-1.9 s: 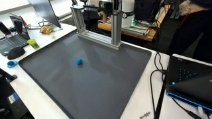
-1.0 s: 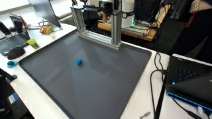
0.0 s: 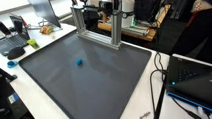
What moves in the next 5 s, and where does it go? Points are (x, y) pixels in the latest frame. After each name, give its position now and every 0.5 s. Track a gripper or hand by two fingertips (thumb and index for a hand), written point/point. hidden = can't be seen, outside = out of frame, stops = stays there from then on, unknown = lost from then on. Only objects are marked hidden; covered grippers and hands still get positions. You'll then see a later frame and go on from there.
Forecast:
wooden roller: (105, 24) (105, 24) (105, 24) (105, 24) (105, 24) (105, 24) (105, 24) (105, 24) (104, 25) (100, 28) (92, 34)
gripper: outside outside outside (97, 0)/(109, 3) (99, 3)/(108, 5) (100, 6)/(108, 7) (101, 7)/(107, 8) (101, 7)/(106, 8) (100, 8)/(105, 9) (97, 8)/(102, 9) (88, 8)/(94, 10)

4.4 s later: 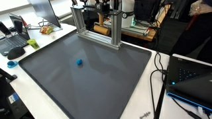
wooden roller: (102, 26) (94, 32) (86, 38) (81, 43) (80, 46) (77, 54) (78, 57) (77, 57) (77, 58) stops
human hand: outside outside outside outside outside outside outside (200, 1)/(194, 3) (199, 1)/(193, 3) (199, 1)/(192, 6) (198, 2)/(190, 9)
gripper: (98, 8)/(103, 10) (90, 7)/(96, 8) (78, 17)/(83, 20) (73, 24)/(79, 27) (74, 28)/(79, 31) (71, 37)/(76, 40) (72, 41)/(76, 44) (72, 41)/(76, 44) (72, 42)/(76, 45) stops

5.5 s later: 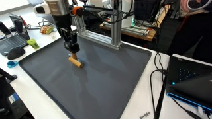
blue dough: (79, 62) (79, 62) (79, 62) hidden hidden (78, 62) (78, 62) (79, 60) (84, 55) (87, 52) (86, 53)
wooden roller: (76, 61) (76, 61) (76, 61) (76, 60) (76, 60) (77, 59) (78, 58) (79, 57) (83, 53) (86, 51) (85, 50)
human hand: (198, 1)/(188, 12) (194, 1)/(186, 9) (191, 1)/(183, 9) (189, 1)/(181, 7) (190, 1)/(182, 6) (189, 1)/(182, 5) (188, 1)/(181, 5) (188, 1)/(181, 5) (189, 1)/(182, 5) outside outside
gripper: (69, 45)/(73, 48) (69, 46)/(73, 49) (69, 46)/(74, 48) (69, 45)/(74, 48) (69, 45)/(74, 47) (69, 45)/(75, 46) (70, 44)/(76, 46) (71, 43)/(77, 45) (76, 42)/(81, 43) (78, 40)/(83, 42) (77, 40)/(83, 41)

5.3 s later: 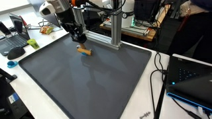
blue dough: (84, 54) (81, 53) (78, 54) (77, 56) (80, 60) (81, 63) (81, 62) (84, 58) (85, 58) (82, 62) (80, 66)
wooden roller: (84, 50) (80, 49) (77, 48) (77, 50) (79, 55) (80, 59) (81, 59) (85, 56) (85, 56) (83, 58) (80, 62)
human hand: outside outside outside outside (203, 2)/(197, 5) (204, 2)/(197, 6) (202, 1)/(195, 6) (205, 2)/(198, 6) (207, 2)/(201, 5) (208, 3)/(202, 6) (207, 4)/(202, 9)
gripper: (75, 38)/(81, 39) (70, 30)/(76, 32) (69, 30)/(76, 31) (68, 32)/(75, 34) (71, 39)/(76, 41) (72, 45)/(78, 48) (73, 45)/(79, 47) (77, 44)/(82, 46) (77, 44)/(83, 46) (75, 45)/(80, 47) (72, 48)/(78, 50)

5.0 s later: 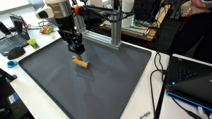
blue dough: (80, 66) (81, 66) (82, 65) (83, 63) (89, 57) (89, 57) (85, 62) stops
wooden roller: (80, 62) (79, 65) (80, 63) (83, 60) (89, 56) (89, 56) (86, 59) (83, 63) (79, 68) (80, 65) (84, 55)
human hand: (207, 4)/(202, 9) (207, 4)/(201, 9) (205, 3)/(199, 8) (202, 2)/(195, 8) (201, 2)/(194, 8) (206, 3)/(201, 7) (205, 4)/(199, 10) outside outside outside outside
gripper: (72, 48)/(78, 50) (71, 50)/(77, 52) (71, 51)/(77, 53) (74, 48)/(80, 50) (81, 44)/(87, 45) (81, 44)/(87, 46) (77, 46)/(83, 48) (72, 53)/(78, 55) (72, 54)/(78, 56) (71, 50)/(77, 52) (76, 36)/(84, 35)

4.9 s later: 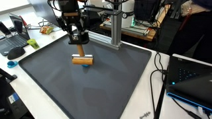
wooden roller: (82, 58) (87, 47) (86, 46) (85, 46) (84, 49) (85, 54) (85, 59) (85, 60) (85, 61) (86, 61) (87, 62)
human hand: outside outside outside outside outside (185, 2)/(180, 9) (181, 4)/(176, 12) (180, 4)/(175, 14) (181, 4)/(175, 16) (184, 3)/(178, 15) (177, 3)/(171, 15)
gripper: (74, 40)/(82, 40) (79, 29)/(88, 27) (80, 30)/(88, 28) (78, 30)/(86, 28) (79, 32)/(86, 30) (80, 41)/(86, 37) (81, 46)/(85, 42) (81, 49)/(86, 45) (81, 50)/(86, 45) (83, 50)/(87, 46) (84, 51)/(88, 46)

